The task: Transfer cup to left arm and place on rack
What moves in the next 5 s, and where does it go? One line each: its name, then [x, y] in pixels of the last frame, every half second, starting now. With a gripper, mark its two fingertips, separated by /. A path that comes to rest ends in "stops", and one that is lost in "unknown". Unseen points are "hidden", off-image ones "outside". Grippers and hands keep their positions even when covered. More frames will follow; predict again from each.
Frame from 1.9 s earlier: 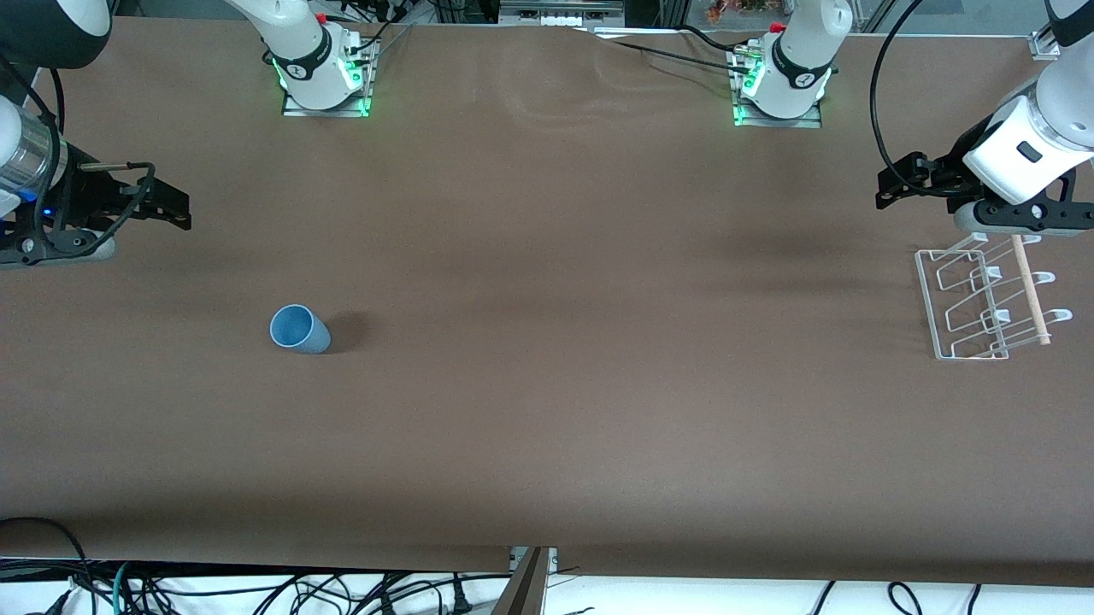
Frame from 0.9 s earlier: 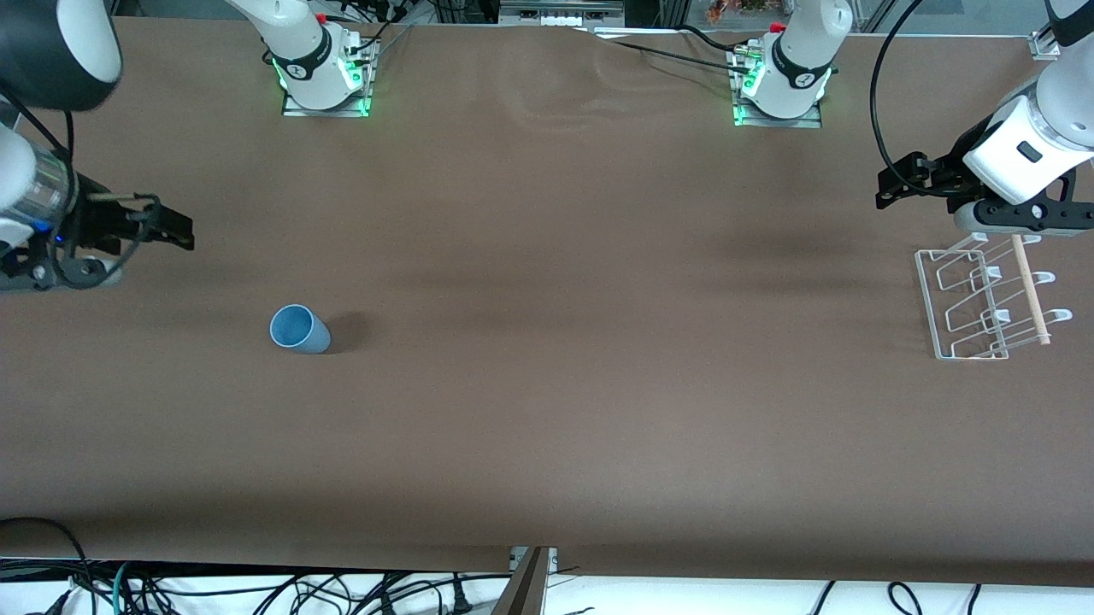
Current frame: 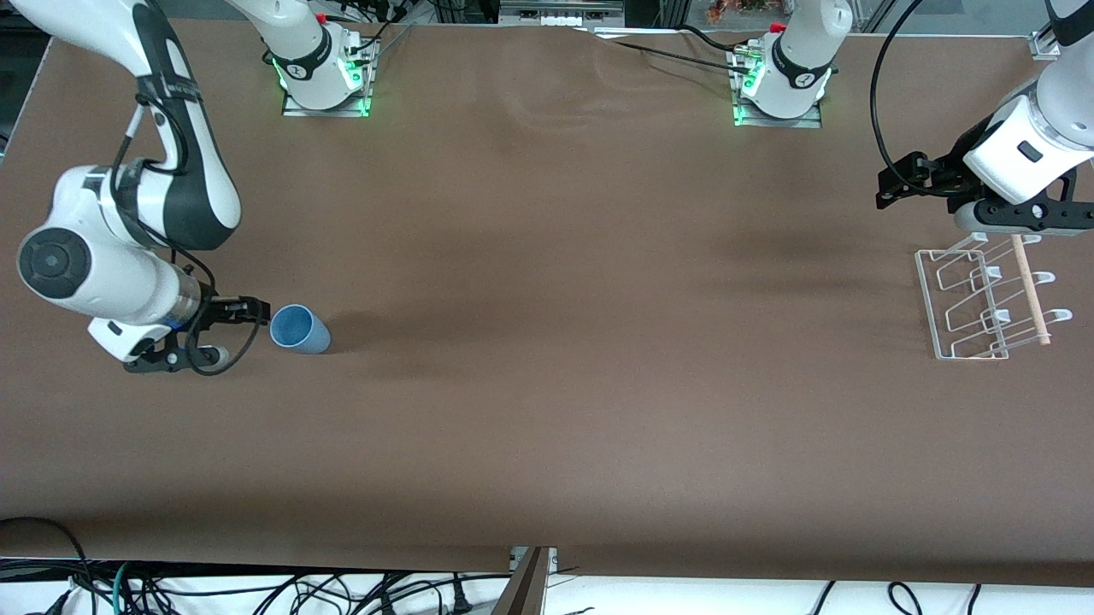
blue plastic cup: [299, 330] [299, 330] [300, 330] [304, 330] [318, 333] [379, 339] [461, 338] [518, 345] [582, 335] [626, 315] [639, 308]
robot's left gripper: [880, 202]/[944, 206] [880, 202]/[944, 206] [880, 202]/[944, 206] [880, 202]/[944, 206] [879, 201]/[943, 205] [879, 199]/[943, 203] [877, 200]/[941, 203] [826, 207]/[879, 224] [786, 221]/[823, 262] [725, 245]/[749, 300] [688, 264]/[701, 324]
robot's right gripper: [209, 324]/[262, 320] [233, 332]/[282, 329] [244, 327]/[290, 325] [265, 326]/[282, 325] [292, 331]/[294, 331] [344, 336]/[346, 337] [437, 327]/[439, 328] [489, 333]/[491, 334] [565, 320]/[567, 321] [610, 298]/[612, 300] [625, 290]/[627, 292]

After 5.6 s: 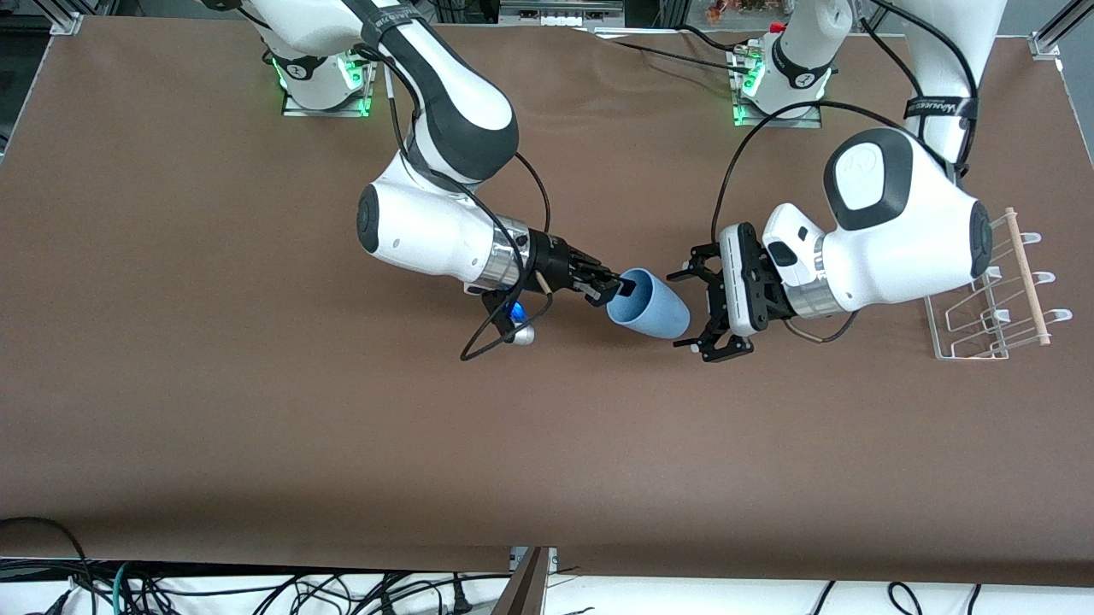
blue plastic cup: [648, 304] [647, 302] [646, 301] [683, 292] [730, 288] [806, 299] [898, 291] [961, 270] [998, 264] [1017, 250] [1016, 247]
robot's left gripper: [671, 282]/[677, 342] [655, 291]/[658, 337] [655, 288]/[658, 334] [673, 274]/[674, 321] [738, 268]/[742, 314] [818, 276]/[826, 320] [899, 273]/[910, 316] [946, 249]/[962, 290] [991, 249]/[1011, 287] [1012, 236]/[1033, 268] [1008, 234]/[1028, 264]
robot's right gripper: [629, 286]/[631, 288] [626, 288]/[628, 290] [626, 284]/[631, 290] [579, 278]/[605, 307] [478, 290]/[517, 315] [361, 305]/[409, 316] [253, 322]/[311, 323] [158, 307]/[222, 303] [76, 265]/[145, 267] [88, 258]/[160, 257] [92, 257]/[165, 256]

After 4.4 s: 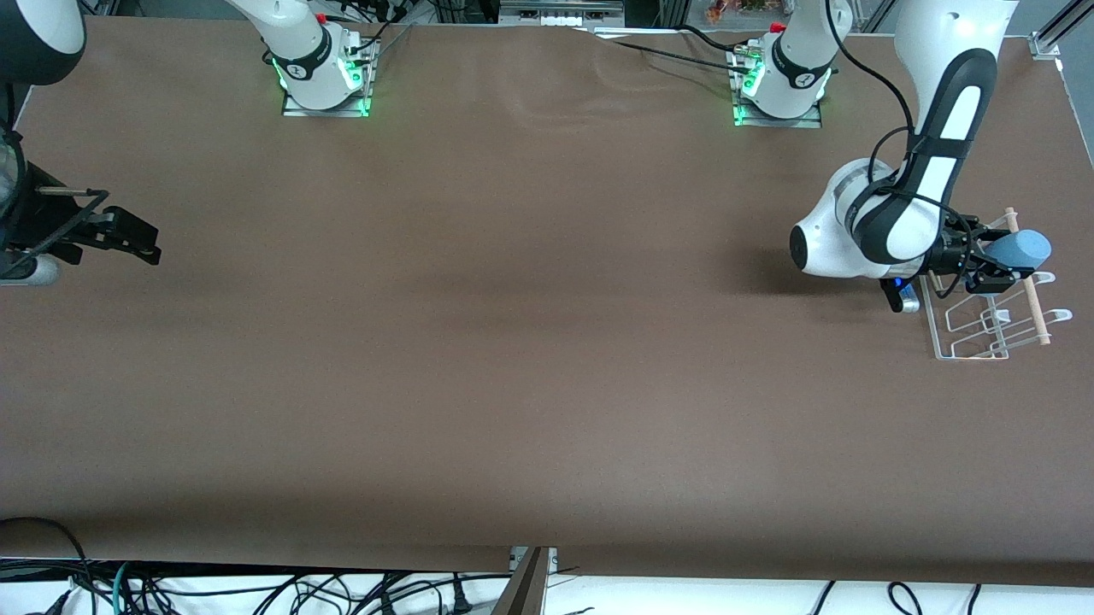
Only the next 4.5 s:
blue plastic cup: [1017, 251] [1019, 246] [1004, 251] [995, 258] [983, 267] [971, 277] [960, 287] stops
robot's left gripper: [1008, 237]/[1029, 270] [1010, 234]/[1031, 264] [998, 238]/[1014, 269] [991, 244]/[1006, 274] [990, 244]/[1005, 274] [988, 242]/[1008, 279] [988, 240]/[1025, 272] [922, 237]/[981, 254] [869, 245]/[932, 248] [887, 281]/[954, 282]

